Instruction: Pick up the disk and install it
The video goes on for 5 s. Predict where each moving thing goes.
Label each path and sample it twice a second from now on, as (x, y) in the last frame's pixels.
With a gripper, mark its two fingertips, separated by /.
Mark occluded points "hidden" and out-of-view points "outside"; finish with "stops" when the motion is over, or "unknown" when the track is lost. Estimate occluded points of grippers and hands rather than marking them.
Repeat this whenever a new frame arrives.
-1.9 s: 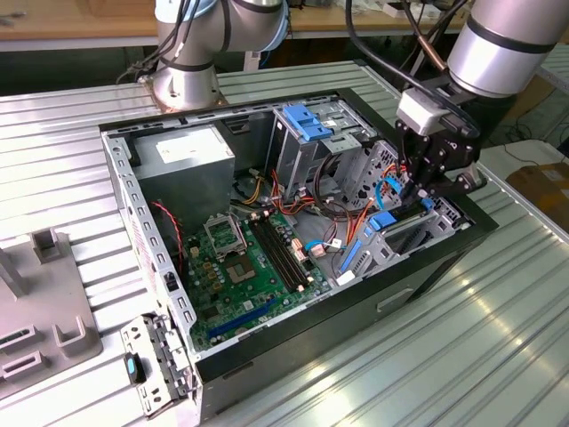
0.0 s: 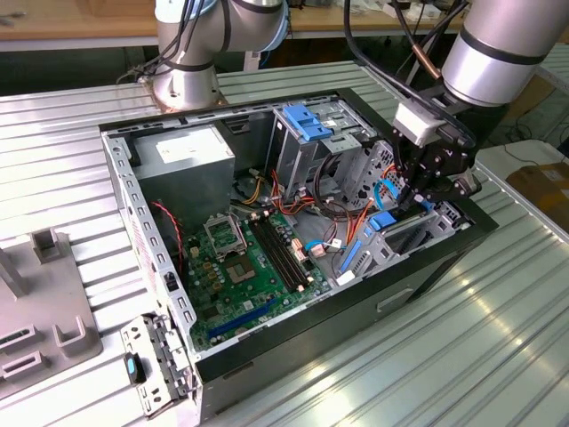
gripper: (408, 202)/(411, 205) (407, 203)/(410, 206) (405, 202)/(412, 208) (404, 200)/(414, 210) (401, 196)/(417, 213) (407, 182)/(428, 201) (408, 178)/(428, 197) (413, 173)/(433, 192) (414, 171)/(434, 190) (420, 166)/(441, 184) (420, 165)/(443, 182)

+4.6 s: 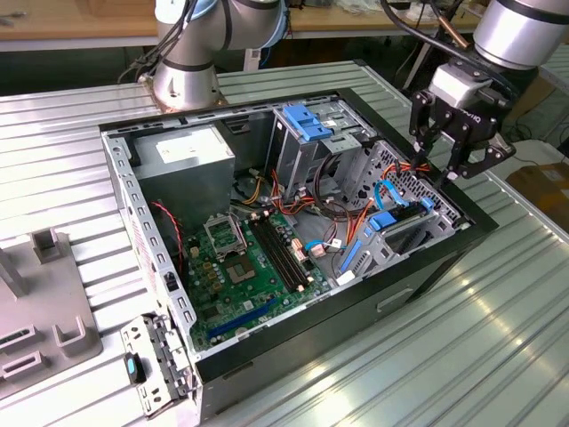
gripper: (421, 166)/(442, 183) (420, 165)/(443, 182) (424, 164)/(447, 179) (424, 164)/(449, 177) (426, 163)/(451, 176) (426, 163)/(451, 175) (426, 162)/(452, 173) (426, 163)/(451, 171) stops

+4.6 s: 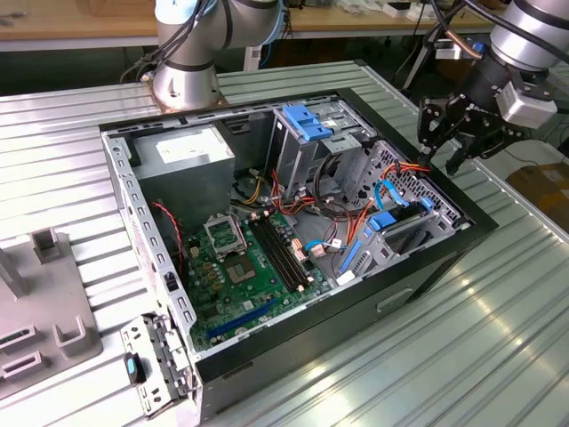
gripper: (427, 161)/(452, 167) (426, 163)/(451, 168) (428, 164)/(448, 168) (435, 165)/(440, 167) (436, 165)/(441, 166) (441, 158)/(446, 159) (437, 159)/(442, 160) (433, 161)/(438, 162) (433, 162)/(438, 164) (431, 164)/(436, 166) (427, 166)/(432, 168)

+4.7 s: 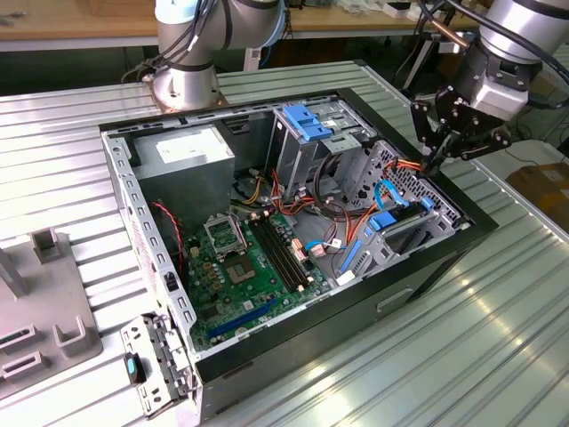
gripper: (429, 165)/(434, 167) (427, 166)/(432, 168) (428, 167)/(433, 169) (427, 167)/(432, 169) (419, 170)/(424, 173) (419, 172)/(424, 175) (420, 175)/(424, 178) (420, 175)/(424, 179) (421, 180)/(425, 183) stops

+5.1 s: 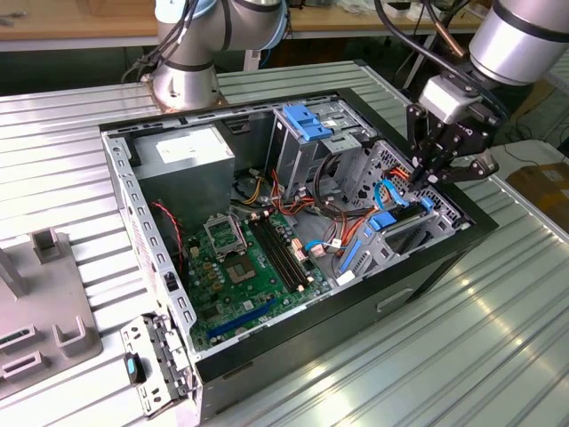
red and orange power cable: (395, 177) (397, 181) (398, 183) (397, 184) stops
gripper: (419, 181)/(422, 185) (421, 182)/(425, 186) (423, 190)/(427, 194) (419, 191)/(422, 195) (418, 193)/(422, 197) (417, 194)/(420, 199) (416, 196)/(419, 201) (415, 197)/(418, 201) (414, 201)/(417, 205) (414, 201)/(417, 205) (409, 193)/(423, 212)

